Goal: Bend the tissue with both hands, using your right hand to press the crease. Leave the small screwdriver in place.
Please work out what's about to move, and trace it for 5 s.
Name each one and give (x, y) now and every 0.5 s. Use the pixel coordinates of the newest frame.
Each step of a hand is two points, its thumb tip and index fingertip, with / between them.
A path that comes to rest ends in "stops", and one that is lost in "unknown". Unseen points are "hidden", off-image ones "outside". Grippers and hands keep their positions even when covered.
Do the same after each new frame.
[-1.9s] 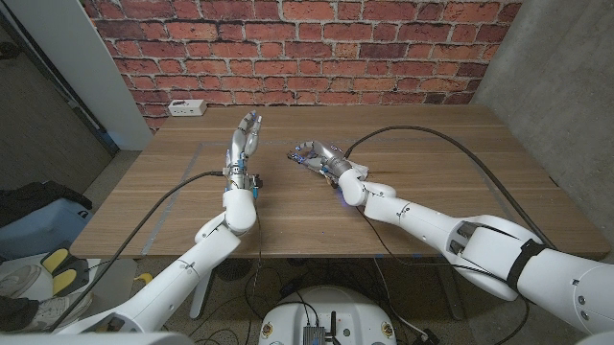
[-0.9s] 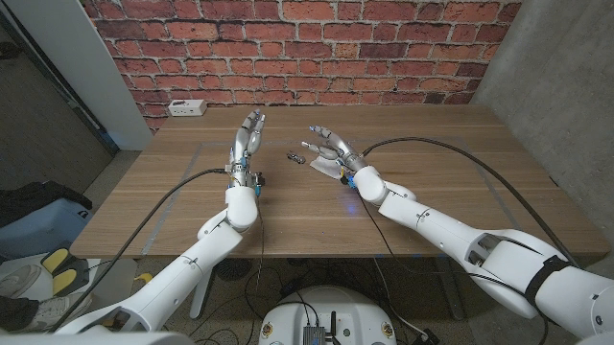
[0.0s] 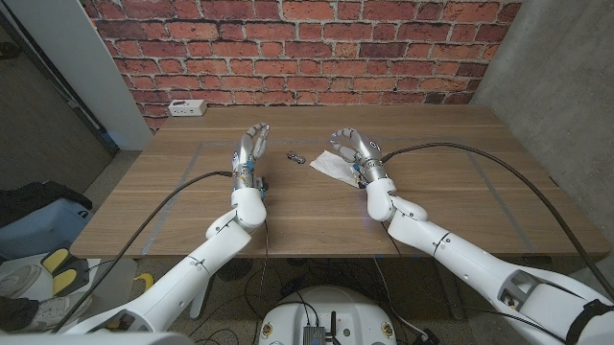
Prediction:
white tissue: (339, 169) (339, 169) (339, 169) (339, 169) (339, 169) (339, 169) (339, 168) (339, 168) (334, 165) (329, 162) (323, 161)
left robot hand: (268, 127)/(264, 125) (286, 130)/(282, 127) (306, 135)/(299, 131) (312, 144)/(305, 140) (318, 152)/(311, 148) (324, 160)/(316, 155) (324, 162)/(317, 156) stops
right robot hand: (331, 142)/(333, 135) (339, 153)/(344, 143) (346, 164)/(354, 151) (349, 172)/(355, 159) (351, 180)/(355, 166) (354, 187)/(356, 173) (358, 185)/(358, 173) (362, 183)/(360, 173) (353, 168)/(351, 160) (345, 155)/(343, 148) (338, 149)/(334, 143)

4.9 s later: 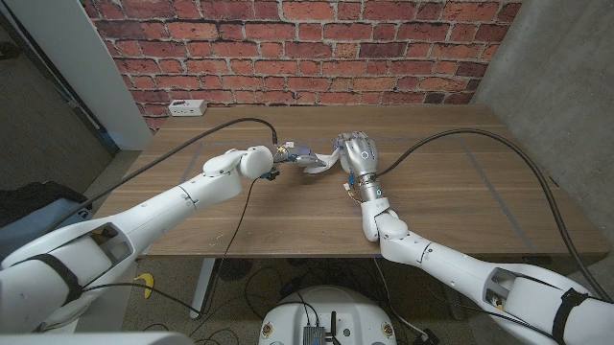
white tissue: (324, 161) (320, 160) (319, 161) (316, 162) (314, 162) (312, 161) (311, 161) (310, 162) (316, 164) (325, 167) (335, 170)
left robot hand: (324, 165)/(317, 158) (323, 166)/(317, 158) (325, 166)/(317, 158) (324, 165)/(316, 157) (319, 160)/(312, 154) (312, 150)/(306, 150) (303, 136)/(298, 138) (289, 119)/(284, 117) (289, 117)/(283, 113) (298, 125)/(290, 121) (306, 132)/(297, 128)
right robot hand: (340, 150)/(336, 144) (332, 146)/(327, 140) (324, 147)/(321, 141) (318, 152)/(315, 145) (314, 153)/(313, 146) (313, 153)/(310, 146) (310, 154)/(308, 144) (299, 159)/(301, 142) (302, 163)/(305, 144) (313, 167)/(317, 149) (325, 172)/(329, 154)

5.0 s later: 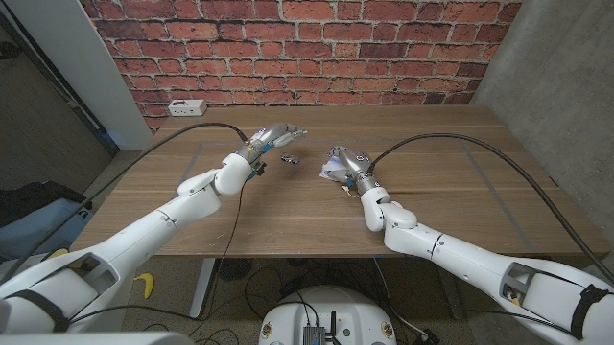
left robot hand: (306, 132)/(297, 128) (309, 148)/(308, 139) (312, 164)/(318, 150) (316, 177)/(327, 160) (321, 180)/(332, 165) (327, 178)/(340, 166) (333, 174)/(349, 167) (335, 174)/(358, 170) stops
right robot hand: (325, 172)/(329, 154) (329, 174)/(333, 155) (333, 176)/(337, 155) (336, 177)/(339, 155) (335, 175)/(339, 155) (335, 174)/(339, 155) (335, 172)/(339, 154) (348, 171)/(345, 153) (353, 172)/(360, 158) (353, 172)/(357, 159) (352, 171)/(355, 160)

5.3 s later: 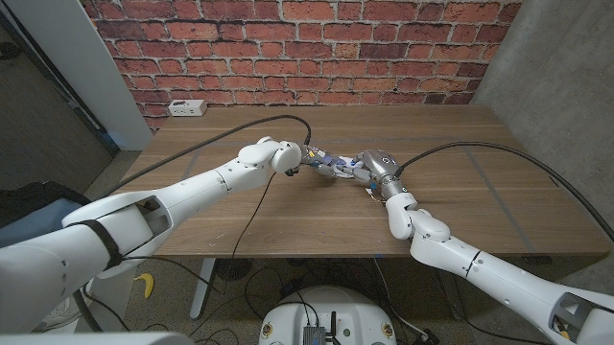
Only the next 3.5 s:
left robot hand: (333, 175)/(355, 170) (333, 174)/(355, 171) (332, 174)/(353, 171) (332, 156)/(347, 147) (333, 137)/(340, 123) (329, 122)/(331, 104) (312, 117)/(313, 99) (295, 113)/(296, 94)
right robot hand: (352, 171)/(353, 160) (350, 173)/(351, 165) (348, 174)/(351, 167) (348, 172)/(352, 164) (348, 170)/(353, 161) (350, 165)/(356, 155) (362, 149)/(363, 141) (374, 134)/(370, 127)

